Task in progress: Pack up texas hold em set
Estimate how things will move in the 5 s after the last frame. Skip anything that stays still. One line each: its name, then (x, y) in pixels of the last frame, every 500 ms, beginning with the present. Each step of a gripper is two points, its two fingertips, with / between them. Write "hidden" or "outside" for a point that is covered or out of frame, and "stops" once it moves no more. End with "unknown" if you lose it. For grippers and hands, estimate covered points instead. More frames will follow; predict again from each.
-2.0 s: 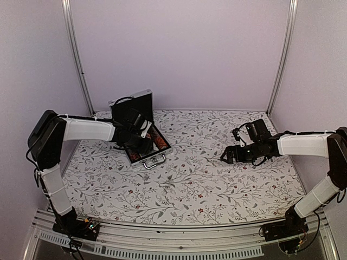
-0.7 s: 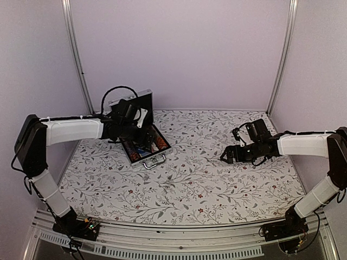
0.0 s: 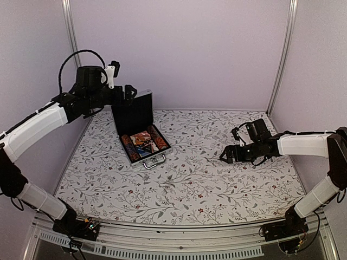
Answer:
silver aluminum poker case: (140, 131) (140, 131) (141, 133) (145, 144) (145, 144) (145, 144) (149, 147) (163, 158) (170, 164) stops
robot's left gripper: (116, 91)/(136, 92) (99, 93)/(115, 87) (118, 107)/(130, 101) (120, 118)/(134, 113) (112, 133)/(127, 127) (109, 131)/(122, 123) (122, 133)/(131, 127) (147, 137)/(158, 134) (130, 134)/(145, 132) (122, 145)/(139, 145) (121, 147)/(139, 147)
robot's right gripper: (220, 158)/(236, 157) (220, 157)/(236, 157) (221, 155)/(237, 155) (217, 156)/(232, 157) (181, 146)/(194, 147) (160, 137)/(170, 141) (162, 143)/(171, 147) (177, 161)/(190, 164) (183, 168)/(200, 164) (161, 198)/(177, 188) (157, 200)/(175, 191)

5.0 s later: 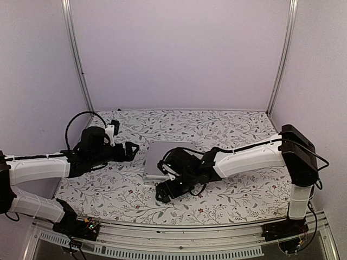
robot's left gripper: (122, 147)/(139, 147) (120, 151)/(137, 151) (120, 161)/(137, 163) (120, 165)/(138, 167) (121, 167)/(139, 170) (122, 166)/(140, 168) (121, 164)/(139, 167) stops
robot's right gripper: (156, 200)/(174, 191) (154, 199)/(172, 191) (152, 199)/(170, 191) (150, 194)/(168, 185) (152, 191)/(170, 183) (160, 189)/(177, 178) (162, 180)/(179, 163) (165, 184)/(178, 165) (167, 183)/(180, 164) (167, 184)/(179, 165) (167, 186)/(178, 165)

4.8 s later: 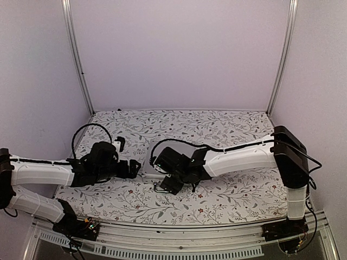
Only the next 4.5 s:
silver aluminum poker case: (170, 163) (170, 163) (170, 163) (170, 163) (170, 163) (170, 163) (176, 162) (179, 162) stops
robot's left gripper: (122, 163)/(140, 166) (122, 163)/(140, 166) (122, 163)/(141, 165) (123, 161)/(142, 163) (128, 156)/(146, 159) (143, 163)/(159, 165) (154, 162)/(170, 164) (124, 134)/(146, 136) (98, 121)/(119, 119) (100, 132)/(120, 132)
robot's right gripper: (167, 185)/(178, 165) (167, 186)/(178, 166) (167, 186)/(178, 166) (166, 187)/(178, 166) (185, 160)/(204, 149) (182, 169)/(201, 164) (186, 162)/(204, 159) (207, 140)/(228, 136) (233, 127)/(255, 125) (242, 133)/(263, 131)

